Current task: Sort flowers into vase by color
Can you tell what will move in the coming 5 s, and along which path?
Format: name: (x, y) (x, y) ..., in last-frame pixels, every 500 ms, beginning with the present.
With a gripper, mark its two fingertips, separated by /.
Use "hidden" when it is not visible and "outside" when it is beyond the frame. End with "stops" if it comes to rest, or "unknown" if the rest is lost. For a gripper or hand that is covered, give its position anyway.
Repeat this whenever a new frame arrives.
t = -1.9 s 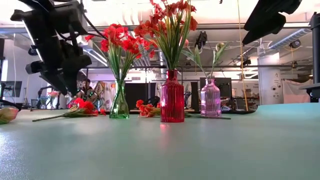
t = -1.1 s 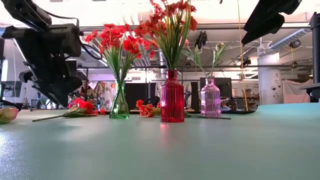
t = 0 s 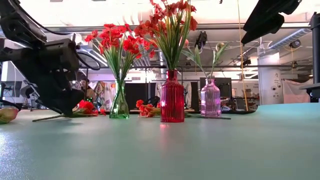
red poppy bunch: (79, 110) (81, 111) (84, 111) (84, 108) (82, 109) (78, 111) (78, 111) (77, 109) (76, 106) (75, 95) (99, 50)
robot's left gripper: (64, 112)/(71, 115) (64, 117)/(70, 119) (66, 118)/(66, 118) (68, 110)/(68, 110) (64, 106)/(64, 106) (54, 109)/(60, 109) (59, 108)/(68, 109) (63, 117)/(69, 117) (68, 114)/(68, 114) (39, 91)/(39, 91) (30, 32)/(30, 32)
robot's right gripper: (244, 30)/(243, 42) (245, 31)/(243, 42) (245, 31)/(243, 42) (245, 31)/(244, 42) (246, 31)/(244, 42) (246, 31)/(244, 42) (246, 31)/(243, 42) (246, 31)/(243, 42) (246, 31)/(243, 42) (246, 31)/(243, 42) (251, 31)/(245, 42)

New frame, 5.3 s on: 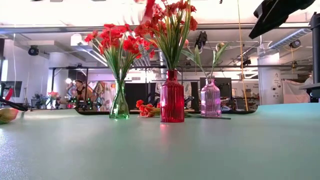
red poppy bunch: (140, 1) hidden hidden hidden hidden (138, 1) (157, 4) (180, 6) (195, 9) (194, 10) (197, 8)
robot's right gripper: (265, 24)/(252, 36) outside outside outside outside outside outside outside outside stops

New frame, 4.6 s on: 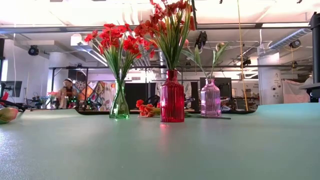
red poppy bunch: (194, 10) (198, 8) (164, 8) (130, 8) (116, 11) (121, 14) (126, 17) (124, 24) (122, 29) (123, 30) (126, 30)
green glass vase: (119, 102) (119, 102) (119, 102) (119, 102) (119, 102) (119, 102) (119, 102) (119, 102) (122, 102) (127, 102) (129, 102)
red poppy bunch: (119, 51) (119, 51) (119, 51) (119, 51) (119, 51) (119, 51) (119, 51) (120, 52) (121, 54) (124, 55) (126, 54)
robot's left gripper: outside outside outside outside outside (130, 13)/(130, 13) (132, 20)/(132, 20) (129, 30)/(129, 30) (127, 36)/(127, 36) (127, 38)/(127, 38) (130, 33)/(130, 33)

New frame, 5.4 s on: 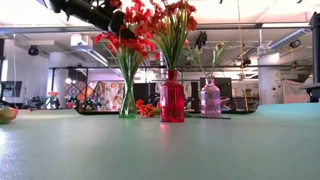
red poppy bunch: (131, 33) (133, 37) (133, 37) (131, 40) (130, 43) (130, 44) (130, 46) (130, 48) (130, 50) stops
robot's left gripper: (136, 37)/(136, 37) (138, 44)/(138, 44) (138, 44)/(138, 44) (135, 49)/(135, 49) (134, 53)/(134, 53) (133, 54)/(133, 54) (129, 51)/(131, 51) (132, 52)/(133, 52) (133, 60)/(133, 60) (131, 60)/(131, 60) (128, 55)/(130, 55)

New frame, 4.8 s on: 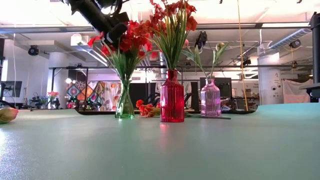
robot's left gripper: (130, 56)/(131, 56) (127, 51)/(129, 50) (121, 38)/(123, 36) (114, 25)/(117, 21) (104, 1)/outside outside (89, 33)/(85, 26) (73, 51)/(70, 44) (12, 79)/(19, 79) outside outside
robot's right gripper: outside outside outside outside outside/(219, 4) (233, 30)/(231, 37) (227, 71)/(232, 74) (229, 97)/(235, 99) (229, 99)/(235, 100) (226, 96)/(232, 97) (224, 94)/(229, 95)

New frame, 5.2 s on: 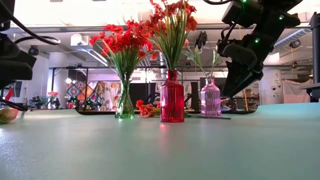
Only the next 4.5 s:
pink tulip: (6, 116) (10, 116) (14, 116) (18, 116) (33, 90) (58, 46) (79, 39) (102, 33) (133, 37) (144, 37)
robot's left gripper: outside outside outside outside (8, 94)/(8, 94) (50, 53)/(50, 53) outside outside outside outside
robot's right gripper: (224, 94)/(229, 95) (223, 93)/(227, 94) (223, 93)/(227, 94) (223, 93)/(227, 94) (226, 92)/(230, 95) (243, 76)/(243, 83) (208, 18)/(203, 33) outside/(170, 9) outside/(151, 1) outside

